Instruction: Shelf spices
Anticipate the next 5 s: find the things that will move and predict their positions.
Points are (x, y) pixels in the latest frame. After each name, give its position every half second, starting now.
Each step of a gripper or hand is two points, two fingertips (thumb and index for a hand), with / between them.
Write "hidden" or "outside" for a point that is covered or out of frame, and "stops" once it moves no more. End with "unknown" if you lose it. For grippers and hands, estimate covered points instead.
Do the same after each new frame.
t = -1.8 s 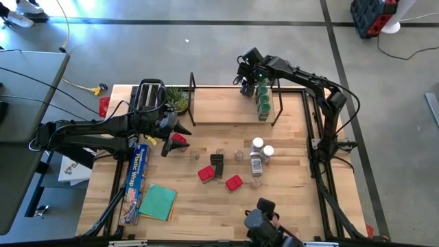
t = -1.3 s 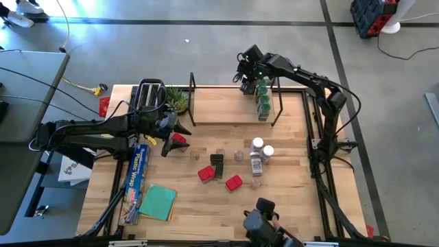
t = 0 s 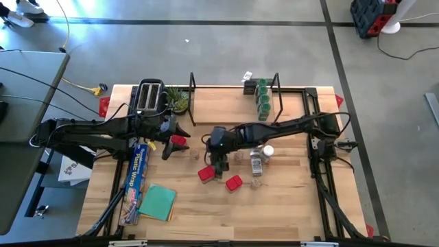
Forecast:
robot's right gripper: (209, 157)/(209, 150) (212, 162)/(211, 150) (213, 155)/(213, 150) (215, 132)/(215, 127) (238, 107)/(238, 102) (243, 102)/(243, 95) (248, 97)/(248, 90) (247, 97)/(246, 90) (249, 98)/(250, 92) (249, 97)/(249, 93) (250, 94)/(250, 90)

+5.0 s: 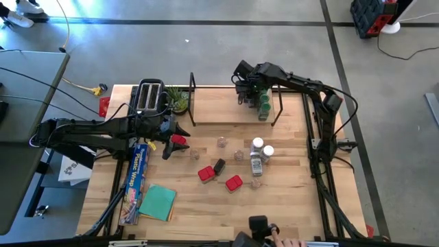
black-lidded spice jar: (219, 167) (219, 167) (219, 167) (219, 167) hidden hidden hidden hidden hidden hidden (250, 107)
human hand: (265, 239)/(273, 229) (264, 242)/(271, 233) (263, 242)/(271, 234) (261, 246)/(267, 242) outside outside outside outside outside outside outside
robot's right gripper: (250, 94)/(250, 90) (250, 95)/(249, 90) (251, 93)/(250, 88) (244, 100)/(243, 96) (227, 147)/(225, 143) (219, 174)/(214, 163) (221, 168)/(215, 158) (220, 166)/(217, 161) (224, 141)/(222, 136) (241, 114)/(241, 109) (247, 107)/(247, 102)

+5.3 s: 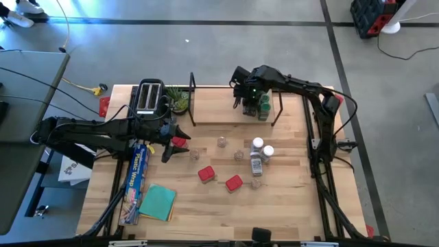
robot's right gripper: (248, 106)/(249, 100) (248, 105)/(249, 99) (249, 104)/(250, 98) (250, 105)/(251, 98) (249, 103)/(250, 93) (249, 115)/(248, 106) (250, 111)/(250, 106) (252, 109)/(252, 104) (243, 117)/(243, 111) (205, 162)/(203, 156) (218, 157)/(215, 147)

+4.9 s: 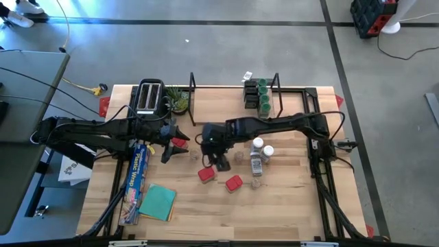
human hand: outside outside outside outside outside outside (251, 244)/(259, 237) (251, 232)/(257, 225) (251, 224)/(256, 216) (252, 223)/(257, 214) (253, 221)/(258, 212)
robot's right gripper: (210, 162)/(207, 153) (230, 151)/(227, 141) (237, 160)/(235, 149) (239, 160)/(239, 149) (238, 158)/(239, 147) (236, 156)/(236, 149) (226, 104)/(227, 97) (229, 86)/(231, 80) (231, 92)/(234, 86) (233, 94)/(235, 88) (234, 93)/(237, 86)

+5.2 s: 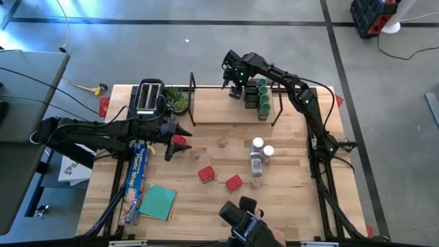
human hand: (253, 221)/(259, 211) outside outside outside outside outside outside outside outside outside (254, 244)/(261, 236)
robot's right gripper: (235, 93)/(238, 85) (234, 91)/(237, 83) (231, 104)/(231, 94) (245, 173)/(245, 164) (254, 188)/(250, 177) (256, 189)/(251, 179) (251, 187)/(249, 180) (235, 141)/(234, 132) (227, 110)/(228, 103) (231, 110)/(233, 104) (234, 104)/(237, 95)

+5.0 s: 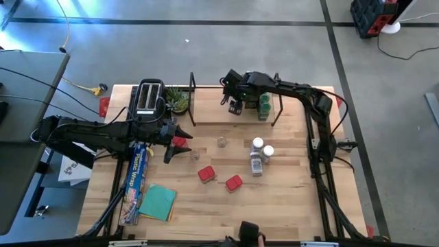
small clear glass shaker: (222, 142) (222, 142) (222, 142) (222, 142) (222, 142) (222, 142) hidden hidden hidden (236, 136) hidden
robot's right gripper: (234, 104)/(237, 95) (234, 102)/(236, 92) (238, 107)/(239, 101) (235, 100)/(236, 94) (233, 100)/(234, 94) (221, 137)/(220, 131) (221, 142)/(221, 134) (219, 146)/(220, 135) (219, 143)/(219, 138) (226, 117)/(227, 113) (231, 137)/(230, 133)

